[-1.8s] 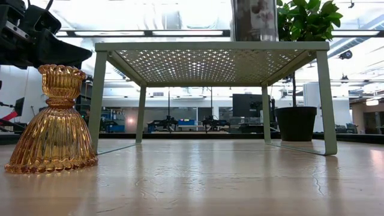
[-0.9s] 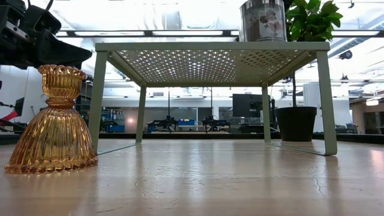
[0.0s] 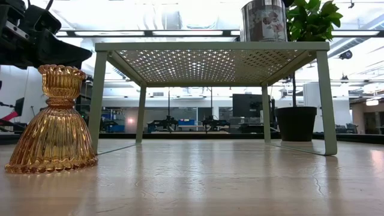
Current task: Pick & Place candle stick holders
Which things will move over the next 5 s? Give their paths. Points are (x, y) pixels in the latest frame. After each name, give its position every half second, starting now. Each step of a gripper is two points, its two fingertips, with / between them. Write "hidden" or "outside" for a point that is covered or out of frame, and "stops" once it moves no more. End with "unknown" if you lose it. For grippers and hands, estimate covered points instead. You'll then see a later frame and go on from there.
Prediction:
candle jar with dark label: (263, 28) (263, 28) (263, 28) (260, 32) (257, 35) stops
robot's left gripper: (92, 57)/(91, 56) (92, 57)/(91, 56) (92, 57)/(91, 56) (92, 57)/(91, 56) (92, 57)/(91, 56) (92, 57)/(91, 56) (92, 57)/(91, 56) (96, 53)/(95, 52) (97, 55)/(97, 54) (97, 55)/(97, 54) (102, 52)/(102, 51)
robot's right gripper: (251, 8)/(249, 16) outside (246, 3)/(246, 4) (250, 25)/(250, 25) (242, 0)/(242, 0) outside outside outside outside outside outside

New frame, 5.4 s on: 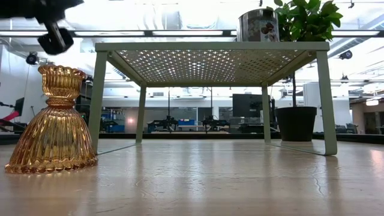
robot's left gripper: (91, 11)/(91, 11) (57, 3)/(57, 3) outside outside outside outside outside outside outside outside outside

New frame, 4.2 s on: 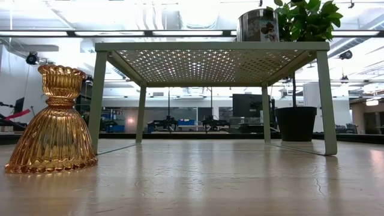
candle jar with white cake label: hidden hidden hidden hidden hidden hidden hidden (58, 1) (96, 13) (144, 27) (187, 39)
robot's left gripper: outside outside outside outside outside outside outside outside outside (159, 15)/(159, 14) (182, 29)/(182, 27)

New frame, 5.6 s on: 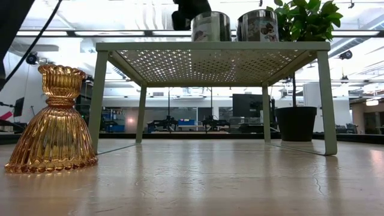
candle jar with dark label: (257, 35) (261, 35) (268, 36) stops
candle jar with white cake label: (211, 37) (225, 25) (236, 20) (236, 23) stops
amber glass candlestick holder: (55, 122) (55, 122) (55, 122) (55, 122) (55, 122) (55, 122) (55, 122) (55, 122) (50, 122) (55, 115) (85, 25)
robot's left gripper: (206, 24)/(207, 22) (217, 12)/(218, 9) (224, 9)/(225, 6) (229, 9)/(230, 7) (229, 4)/outside outside outside (83, 31)/(70, 17) (79, 65)/(66, 55) (75, 53)/(73, 51) outside

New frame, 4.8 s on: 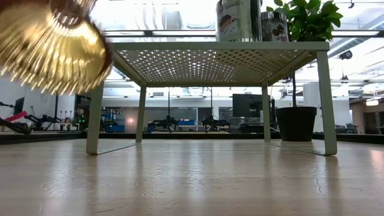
amber glass candlestick holder: (56, 35) (127, 12) (164, 25) (163, 40) (162, 55) (162, 59) stops
robot's left gripper: outside outside outside (153, 37)/(153, 37) (156, 44)/(156, 44) (161, 41)/(161, 41) (163, 37)/(163, 37) (166, 25)/(166, 25) (148, 5)/(147, 3) outside outside

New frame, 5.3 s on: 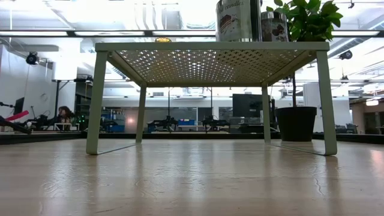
pink glass candlestick holder: hidden hidden hidden hidden hidden (28, 17) (75, 24) (133, 33) (154, 46) stops
robot's left gripper: outside outside outside outside outside outside outside (151, 3)/(150, 2) (153, 29)/(153, 28) (155, 32)/(154, 32) (156, 33)/(154, 32)

